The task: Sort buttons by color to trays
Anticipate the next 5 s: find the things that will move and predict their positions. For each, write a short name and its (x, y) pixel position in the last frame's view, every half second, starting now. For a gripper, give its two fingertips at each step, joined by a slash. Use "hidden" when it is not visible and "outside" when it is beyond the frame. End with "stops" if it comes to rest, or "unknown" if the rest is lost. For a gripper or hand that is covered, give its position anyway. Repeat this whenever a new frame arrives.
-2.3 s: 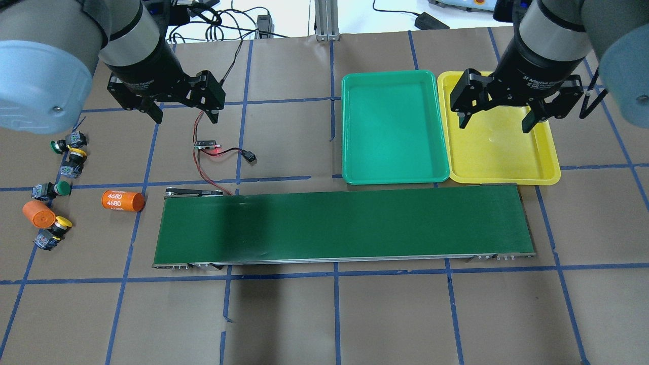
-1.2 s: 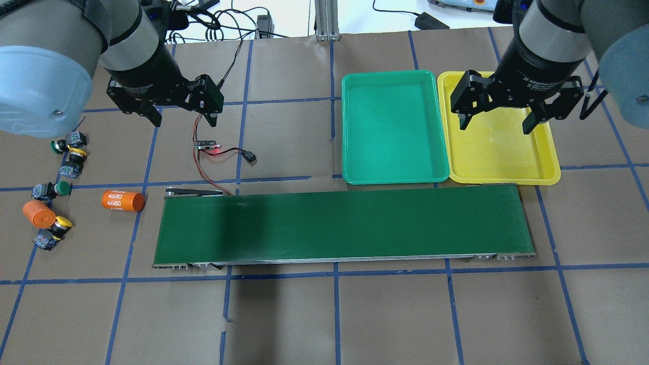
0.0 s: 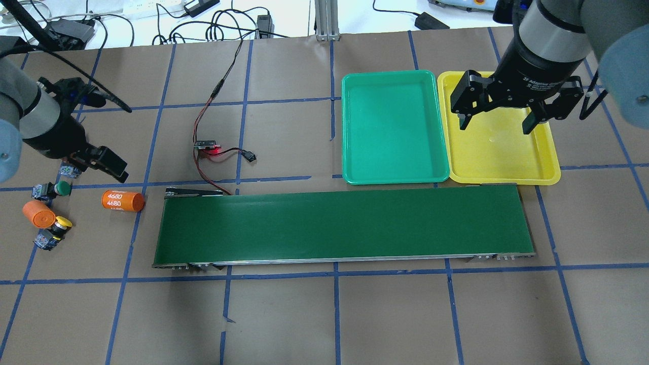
orange cylinder marked 4680: (123, 201) (123, 201) (123, 201) (123, 201) (123, 201) (124, 198) (138, 184) (177, 181) (207, 207) (215, 222) (221, 224)
robot's left gripper: (89, 168)/(125, 178) (89, 184)/(105, 210) (100, 183)/(107, 214) (111, 181)/(117, 211) (119, 183)/(125, 212) (124, 188)/(127, 207) (132, 179)/(134, 197) (178, 167)/(176, 187) (209, 197)/(205, 218) (210, 212)/(208, 233) (200, 194)/(200, 232)

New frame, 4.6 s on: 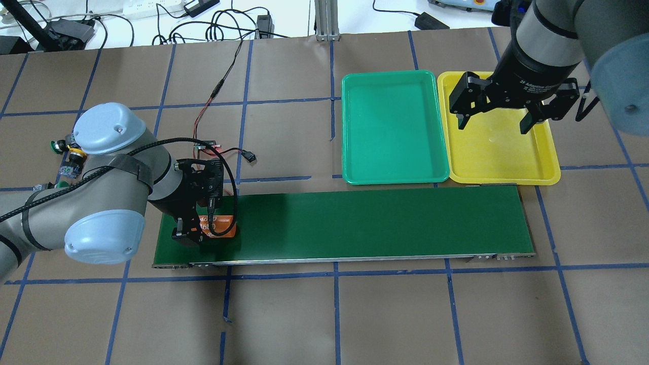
orange cylinder marked 4680: (216, 226) (223, 224) (229, 224) (239, 224) (246, 224) (257, 224) (265, 223) (272, 223) (282, 223) (291, 223) (299, 222)
robot's left gripper: (209, 209)/(207, 235) (192, 188)/(194, 225) (125, 174)/(132, 209) (67, 174)/(74, 207) (24, 182)/(30, 213) (28, 192)/(32, 221) (37, 197)/(40, 225) (40, 198)/(42, 226) (40, 199)/(43, 225) (48, 205)/(49, 220) (49, 199)/(49, 214)

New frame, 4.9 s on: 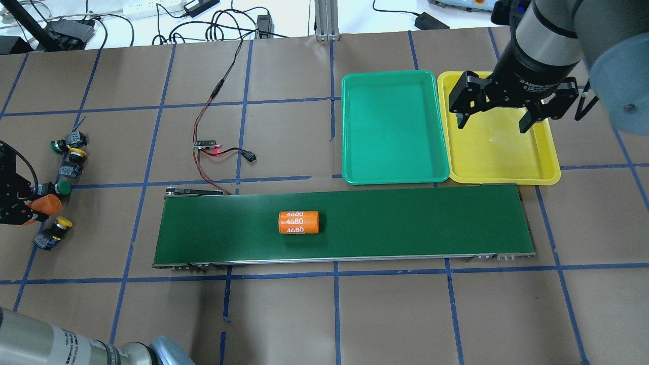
orange cylinder marked 4680: (298, 222) (303, 222) (313, 222) (323, 222) (332, 221) (341, 221) (349, 221) (357, 221) (365, 221) (374, 220) (382, 220)
plain orange cylinder: (42, 208) (55, 196) (128, 192) (196, 208) (215, 217) (223, 220) (230, 220) (238, 222) (246, 222) (254, 222) (262, 222)
yellow push button: (53, 233) (53, 233) (53, 233) (53, 233) hidden hidden (53, 233) (53, 233) (53, 233) (53, 233) (60, 220)
robot's left gripper: (48, 201)/(48, 217) (77, 183)/(75, 200) (146, 182)/(143, 201) (208, 201)/(205, 220) (220, 208)/(218, 230) (202, 191)/(203, 225) (133, 185)/(141, 216) (63, 204)/(81, 229) (44, 220)/(64, 240) (44, 226)/(60, 242) (52, 224)/(60, 235)

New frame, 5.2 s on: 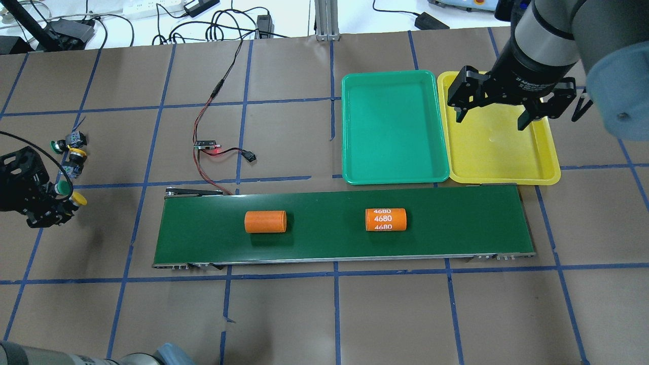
orange cylinder marked 4680: (385, 220) (394, 219) (402, 219) (411, 219) (420, 218) (426, 218) (437, 218) (446, 217) (454, 217) (463, 217) (471, 216)
plain orange cylinder: (266, 222) (274, 221) (282, 221) (290, 221) (298, 221) (304, 221) (315, 220) (324, 220) (332, 220) (341, 219) (348, 219)
yellow push button: (67, 208) (133, 184) (198, 206) (210, 213) (221, 220) (228, 222) (239, 222) (248, 222) (255, 221) (264, 221) (271, 221)
robot's left gripper: (64, 207)/(70, 218) (127, 178)/(126, 193) (196, 198)/(192, 214) (206, 204)/(200, 229) (176, 180)/(172, 217) (109, 136)/(113, 171) (66, 115)/(69, 145) (53, 114)/(53, 142) (58, 122)/(58, 148) (65, 128)/(65, 153) (70, 137)/(69, 149)
robot's right gripper: (461, 117)/(517, 125) (462, 118)/(518, 126) (461, 119)/(517, 126) (459, 119)/(515, 126) (460, 120)/(516, 128) (461, 121)/(517, 129) (461, 122)/(517, 129) (461, 122)/(517, 129) (460, 128)/(515, 135) stops

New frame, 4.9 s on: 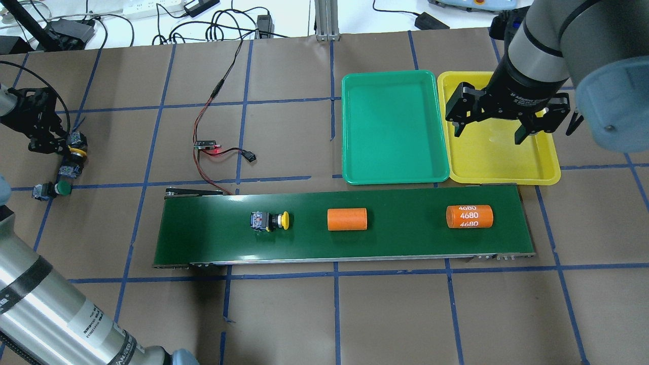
orange cylinder marked 4680: (469, 216) (478, 216) (487, 216) (496, 215) (505, 214) (514, 214) (523, 214) (548, 223) (576, 232) stops
plain orange cylinder: (347, 219) (355, 219) (364, 219) (373, 218) (382, 218) (390, 218) (399, 217) (408, 217) (416, 217) (426, 216) (433, 216)
yellow push button: (270, 221) (278, 220) (286, 220) (294, 220) (303, 219) (312, 219) (320, 219) (328, 219) (336, 219) (346, 218) (353, 218)
green push button: (69, 143) (67, 132) (95, 125) (144, 154) (191, 188) (235, 220) (244, 221) (253, 221) (261, 221) (269, 221) (277, 220)
robot's left gripper: (70, 137)/(69, 149) (65, 126)/(63, 138) (98, 116)/(93, 129) (153, 144)/(147, 159) (207, 189)/(200, 205) (236, 212)/(230, 229) (218, 187)/(210, 224) (145, 166)/(148, 200) (91, 159)/(102, 187) (66, 162)/(81, 186) (55, 161)/(72, 181)
robot's right gripper: (459, 132)/(514, 139) (459, 132)/(513, 139) (459, 130)/(513, 138) (463, 109)/(514, 124) (467, 99)/(507, 132) (468, 103)/(506, 139) (465, 107)/(498, 146) (461, 123)/(491, 161) (459, 126)/(489, 163) stops

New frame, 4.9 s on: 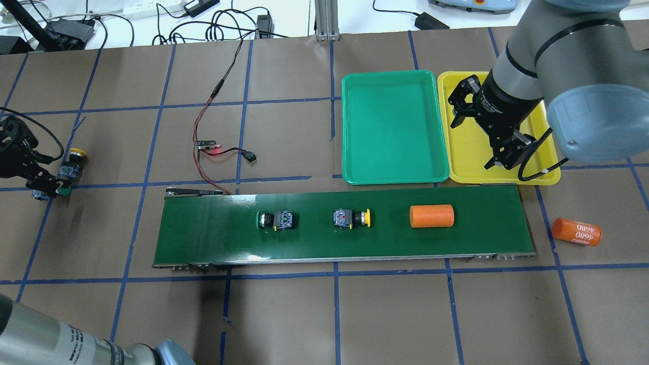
plain orange cylinder: (432, 216) (441, 216) (450, 215) (459, 215) (467, 214) (475, 214) (486, 214) (495, 214) (505, 213) (514, 213) (523, 212)
yellow push button: (352, 218) (361, 218) (370, 217) (379, 217) (386, 217) (393, 217) (403, 216) (428, 196) (459, 164) (491, 131) (507, 124)
green push button: (276, 220) (285, 220) (293, 219) (302, 219) (309, 219) (317, 219) (327, 218) (336, 218) (345, 218) (354, 218) (362, 217)
yellow push button: (73, 163) (78, 159) (83, 155) (92, 152) (139, 162) (187, 172) (229, 216) (250, 236) (259, 236) (267, 237) (276, 236)
robot's left gripper: (54, 160)/(71, 181) (62, 164)/(80, 182) (71, 166)/(82, 178) (84, 154)/(91, 163) (125, 144)/(129, 155) (194, 181)/(193, 196) (229, 220)/(224, 237) (228, 212)/(218, 244) (151, 176)/(148, 213) (76, 158)/(75, 192) (49, 168)/(49, 200)
robot's right gripper: (457, 127)/(487, 165) (433, 139)/(458, 177) (399, 144)/(416, 182) (389, 167)/(403, 204) (390, 184)/(404, 220) (387, 194)/(400, 229) (394, 202)/(406, 237) (402, 208)/(409, 227) (404, 178)/(411, 194) (464, 123)/(473, 138) (492, 122)/(503, 135)

